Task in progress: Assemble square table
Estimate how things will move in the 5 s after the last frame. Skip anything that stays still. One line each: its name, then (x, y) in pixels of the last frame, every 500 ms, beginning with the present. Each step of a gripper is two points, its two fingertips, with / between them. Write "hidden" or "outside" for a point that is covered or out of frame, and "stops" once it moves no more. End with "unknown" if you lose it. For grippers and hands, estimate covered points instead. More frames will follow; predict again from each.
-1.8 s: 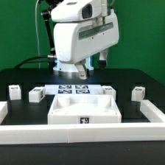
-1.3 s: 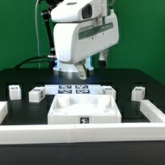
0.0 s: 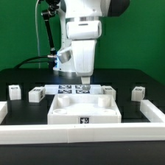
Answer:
white square tabletop: (84, 110) (84, 110) (84, 110) (85, 110) (83, 110) (86, 111) (103, 111) (114, 112) (117, 113) stops
gripper: (86, 89)/(87, 83) (84, 97)/(85, 90) (81, 105)/(82, 96) (79, 104)/(80, 100) (79, 103)/(79, 102) (81, 103)/(81, 102) (94, 104)/(94, 103) (106, 106)/(106, 105) (106, 107)/(106, 105) (105, 110)/(103, 101) (104, 103)/(104, 95)

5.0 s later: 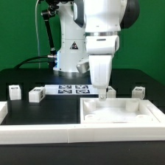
gripper: (104, 103)/(104, 95) (106, 91)/(113, 85) (103, 91)/(115, 86) (111, 88)/(132, 85) (118, 88)/(141, 86) (122, 86)/(143, 87) (123, 87)/(145, 87) (119, 87)/(141, 88) (123, 86)/(146, 88) (123, 88)/(144, 90) (126, 90)/(148, 92)

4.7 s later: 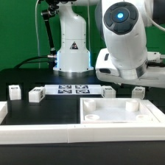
white table leg: (138, 94) (138, 93) (137, 93) (136, 92) (135, 86) (135, 80) (135, 74) (138, 70) (141, 70) (141, 71) (138, 74)
gripper: (125, 88)/(147, 90) (125, 92)/(147, 94) (128, 93)/(146, 95) (132, 94)/(142, 95) (130, 84)/(140, 85) (129, 76)/(139, 77) (129, 72)/(140, 72) (133, 66)/(144, 65) (135, 65)/(147, 63) (136, 66)/(148, 64) (131, 68)/(143, 66)

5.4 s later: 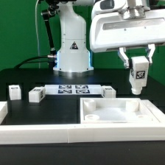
white table leg: (139, 75) (142, 79) (145, 86) (147, 93) (146, 99) (146, 101) (148, 101) stops
gripper: (133, 68)/(145, 66) (136, 71)/(149, 70) (141, 76)/(154, 75) (138, 90)/(151, 88) (138, 92)/(151, 90) (139, 93)/(152, 92) (133, 95)/(157, 93) (132, 93)/(160, 91) (133, 85)/(161, 82) (131, 89)/(159, 85) (132, 91)/(160, 87)

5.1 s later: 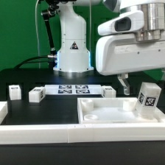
white square tabletop: (115, 113) (115, 113) (116, 113) (118, 113) (119, 113) stops
white table leg: (148, 101) (148, 101) (147, 101) (147, 101) (146, 101) (143, 101) (146, 101) (148, 101) (151, 101) (152, 101) (152, 101)
gripper: (132, 93)/(160, 89) (134, 95)/(162, 90) (141, 93)/(154, 91) (140, 93)/(155, 92) (138, 93)/(153, 92) (135, 93)/(146, 93) (141, 91)/(148, 93) (146, 91)/(151, 93) (136, 91)/(158, 94) (135, 94)/outside (132, 97)/(164, 94)

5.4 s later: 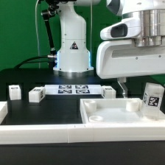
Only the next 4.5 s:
white table leg: (152, 101) (151, 101) (149, 101) (147, 102) (148, 102) (149, 102) (150, 102) (150, 102) (149, 102) (148, 102)
gripper: (132, 98)/(162, 95) (139, 97)/(153, 96) (138, 97)/(152, 97) (142, 97)/(154, 98) (145, 96)/(153, 99) (142, 95)/(157, 98) (136, 95)/outside (134, 96)/outside (136, 97)/(157, 95) (139, 97)/(153, 96)

